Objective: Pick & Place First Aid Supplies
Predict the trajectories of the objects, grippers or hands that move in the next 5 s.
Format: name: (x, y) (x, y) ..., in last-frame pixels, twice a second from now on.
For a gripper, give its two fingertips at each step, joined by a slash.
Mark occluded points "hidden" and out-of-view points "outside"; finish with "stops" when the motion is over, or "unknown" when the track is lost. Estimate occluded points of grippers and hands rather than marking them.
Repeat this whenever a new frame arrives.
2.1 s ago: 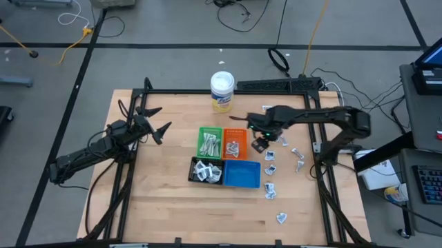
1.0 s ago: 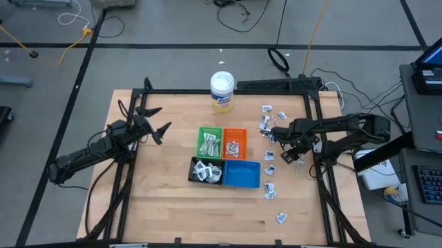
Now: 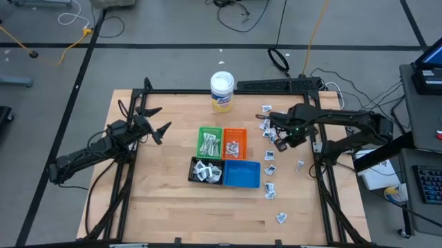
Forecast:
robot's right gripper: (295, 144)/(295, 144) (275, 138)/(275, 138) (244, 137)/(244, 137) (235, 144)/(235, 144) (231, 144)/(235, 143) (246, 141)/(252, 140) (274, 150)/(279, 150) (293, 160)/(298, 162) (295, 166)/(300, 167) (295, 166)/(295, 166) (294, 155)/(294, 155)

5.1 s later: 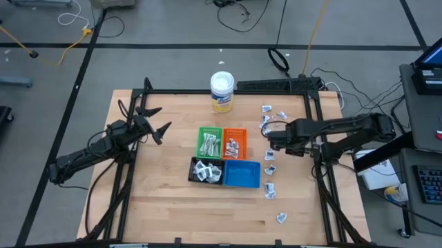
robot's right gripper: (294, 152)/(294, 152) (265, 141)/(265, 141) (237, 135)/(237, 135) (239, 143)/(239, 143) (234, 146)/(238, 145) (233, 137)/(238, 136) (246, 133)/(251, 131) (274, 133)/(282, 130) (281, 140)/(289, 138) (279, 141)/(284, 141) (284, 138)/(284, 138)

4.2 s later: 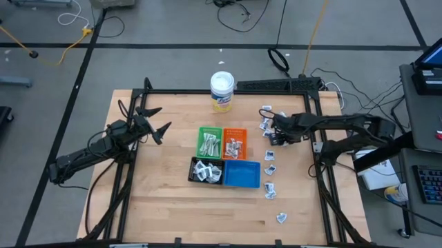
small narrow white packet: (284, 141) hidden hidden hidden hidden hidden (235, 145) stops
robot's right gripper: (279, 141)/(286, 139) (282, 141)/(282, 141) (287, 135)/(287, 135) (269, 132)/(269, 132) (243, 134)/(243, 134) (235, 145)/(236, 145) (229, 144)/(233, 143) (229, 136)/(235, 134) (242, 132)/(248, 131) (274, 129)/(280, 130) (277, 131)/(282, 132)

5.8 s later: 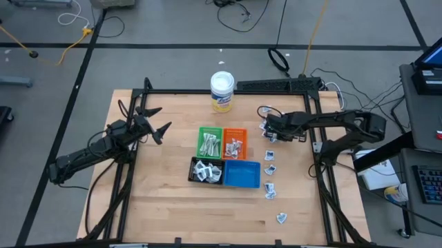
small narrow white packet: (278, 136) hidden hidden hidden hidden hidden hidden hidden (235, 148) stops
robot's right gripper: (280, 135)/(280, 135) (288, 130)/(288, 130) (268, 128)/(268, 128) (239, 132)/(239, 132) (233, 144)/(233, 144) (229, 147)/(229, 146) (226, 150)/(232, 145) (227, 137)/(234, 131) (240, 126)/(246, 121) (266, 119)/(274, 116) (269, 116)/(277, 114)

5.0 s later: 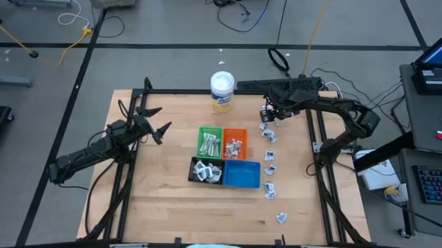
small narrow white packet: (275, 121) (275, 121) hidden hidden hidden hidden hidden hidden (231, 145) stops
robot's right gripper: (269, 116)/(277, 114) (269, 124)/(276, 122) (274, 124)/(274, 124) (279, 129)/(279, 129) (256, 140)/(256, 140) (235, 145)/(235, 145) (232, 148)/(232, 148) (231, 150)/(236, 147) (241, 142)/(244, 136) (270, 118)/(275, 114) (281, 112)/(285, 108)

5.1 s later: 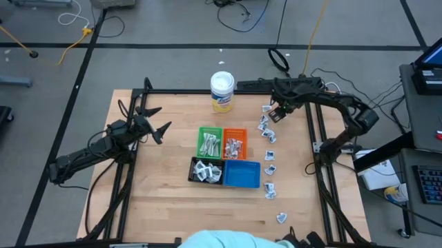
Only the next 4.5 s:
robot's right gripper: (280, 112)/(284, 108) (278, 117)/(281, 115) (269, 121)/(269, 121) (266, 128)/(266, 128) (255, 149)/(255, 149) (250, 173)/(250, 173) (241, 178)/(241, 178) (237, 178)/(242, 177) (242, 180)/(245, 176) (245, 174)/(246, 170)

